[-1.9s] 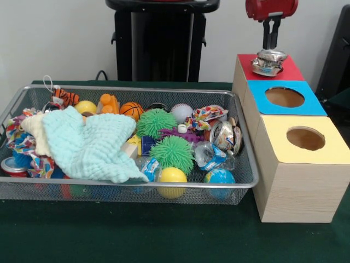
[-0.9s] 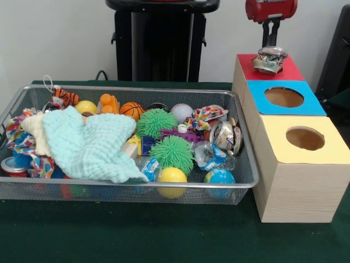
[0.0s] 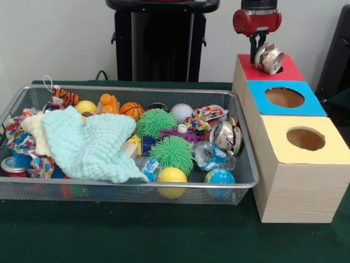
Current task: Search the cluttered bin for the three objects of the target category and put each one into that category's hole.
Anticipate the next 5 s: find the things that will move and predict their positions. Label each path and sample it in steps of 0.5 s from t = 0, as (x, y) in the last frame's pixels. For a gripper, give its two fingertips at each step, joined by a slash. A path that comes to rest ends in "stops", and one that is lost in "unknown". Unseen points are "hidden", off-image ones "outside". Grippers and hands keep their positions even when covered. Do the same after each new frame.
gripper: (255, 62)/(255, 62) (253, 64)/(253, 64) (243, 66)/(243, 66) (245, 64)/(245, 64) (248, 55)/(248, 55) (259, 47)/(242, 50) (255, 49)/(240, 55) (258, 42)/(244, 49) (264, 37)/(251, 46) (263, 37)/(250, 45) (257, 39)/(243, 47)

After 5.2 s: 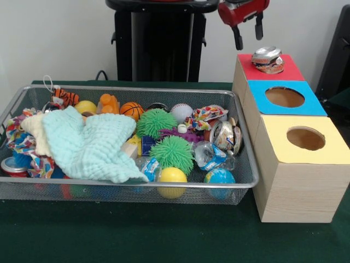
gripper: (256, 40)/(242, 48) (263, 44)/(250, 52) (265, 45)/(251, 53) (262, 45)/(250, 54) (264, 47)/(251, 55) (266, 49)/(253, 57) (266, 50)/(253, 58) (270, 52)/(258, 61) (271, 54)/(261, 61) (265, 58)/(265, 59) (263, 58)/(263, 58)

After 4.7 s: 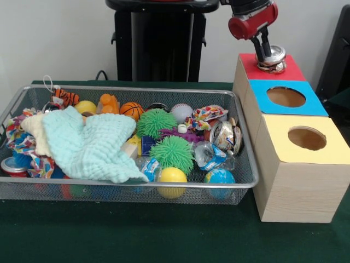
gripper: (265, 58)/(265, 59) (263, 57)/(263, 57) (256, 43)/(256, 43) (238, 35)/(238, 35) (247, 40)/(247, 40) (277, 36)/(265, 47) (269, 52)/(258, 64) (265, 58)/(253, 71) (265, 58)/(253, 70) (266, 57)/(254, 70) (271, 55)/(259, 68)

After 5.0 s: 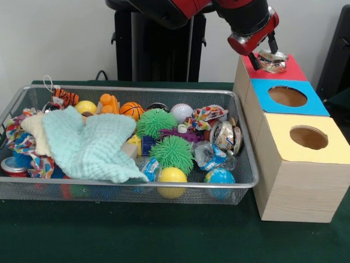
gripper: (271, 55)/(260, 68) (271, 59)/(271, 59) (273, 58)/(273, 58) (269, 54)/(269, 54) (262, 26)/(262, 26) (257, 21)/(257, 21) (267, 25)/(267, 25) (282, 32)/(282, 32) (274, 36)/(274, 36) (259, 45)/(259, 45) (259, 55)/(259, 55)

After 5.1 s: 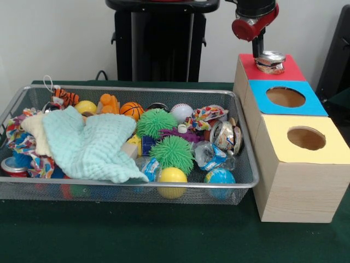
gripper: (258, 56)/(258, 56) (258, 56)/(258, 56) (260, 54)/(260, 54) (297, 42)/(297, 42) outside outside (307, 8)/(307, 8) (274, 37)/(274, 37) (259, 39)/(259, 39) (228, 26)/(228, 26) (237, 44)/(237, 44)

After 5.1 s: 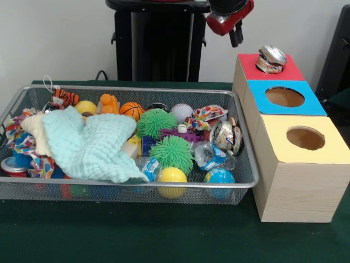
gripper: (237, 45)/(237, 45) (246, 51)/(246, 51) (252, 41)/(241, 54) (264, 36)/(254, 50) (266, 36)/(257, 50) (263, 41)/(255, 54) (263, 42)/(255, 55) (267, 44)/(259, 58) (266, 46)/(258, 59) (267, 46)/(259, 59) (270, 45)/(262, 59)

